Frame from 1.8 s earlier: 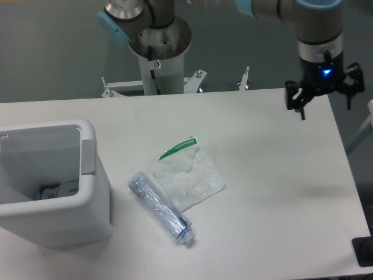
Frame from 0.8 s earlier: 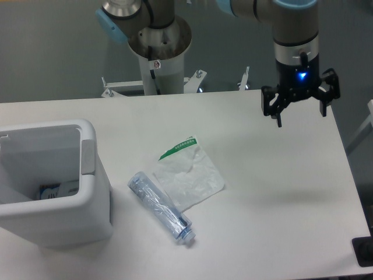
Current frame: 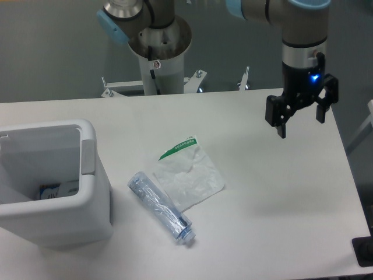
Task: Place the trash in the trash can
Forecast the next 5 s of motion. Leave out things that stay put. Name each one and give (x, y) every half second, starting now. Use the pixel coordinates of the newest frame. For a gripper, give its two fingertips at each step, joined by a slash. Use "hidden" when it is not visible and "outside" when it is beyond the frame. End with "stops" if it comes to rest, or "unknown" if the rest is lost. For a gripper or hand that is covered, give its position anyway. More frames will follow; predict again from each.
clear plastic bottle: (161, 208) (161, 208) (161, 208) (161, 208) (161, 208) (161, 208) (161, 208) (160, 207) (160, 204) (174, 202) (193, 196)
gripper: (320, 121)/(284, 134) (285, 138)/(253, 151) (250, 182)/(220, 195) (218, 207)/(188, 219) (202, 214)/(172, 228) (198, 217)/(169, 232) (196, 218)/(167, 232) (192, 221)/(169, 232) (189, 222)/(170, 231) (204, 220)/(182, 229) (254, 202)/(222, 213)

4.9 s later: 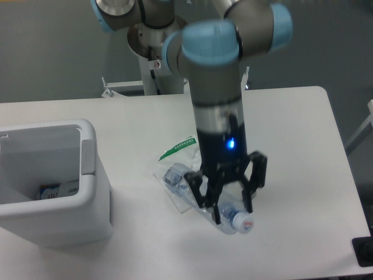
clear plastic bottle: (207, 199) (146, 186) (84, 173) (48, 174) (43, 191) stops
gripper: (251, 209)/(221, 220) (199, 175)/(159, 183) (114, 166)/(70, 169) (52, 180)/(12, 179) (57, 173)/outside (188, 142)/(141, 152) (215, 140)/(177, 146) (208, 139)/(177, 135) (204, 133)/(179, 124) (198, 144)/(174, 132) (202, 152)/(179, 140)

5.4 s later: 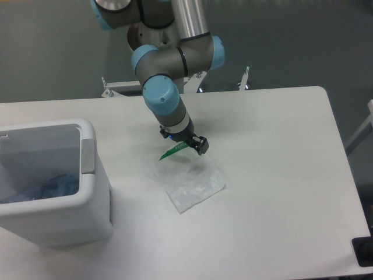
white plastic bag with green stripe: (189, 176) (197, 182) (205, 188) (206, 179) (179, 149) (127, 110) (63, 111) (39, 127) (29, 137) (28, 128) (45, 173)
gripper: (201, 152)/(181, 143) (192, 150)/(192, 150) (198, 157)/(198, 157) (197, 152)/(197, 152) (153, 121)/(153, 121) (99, 74)/(99, 74) (30, 76)/(30, 76) (11, 98)/(11, 98) (10, 112)/(10, 112) outside (27, 105)/outside

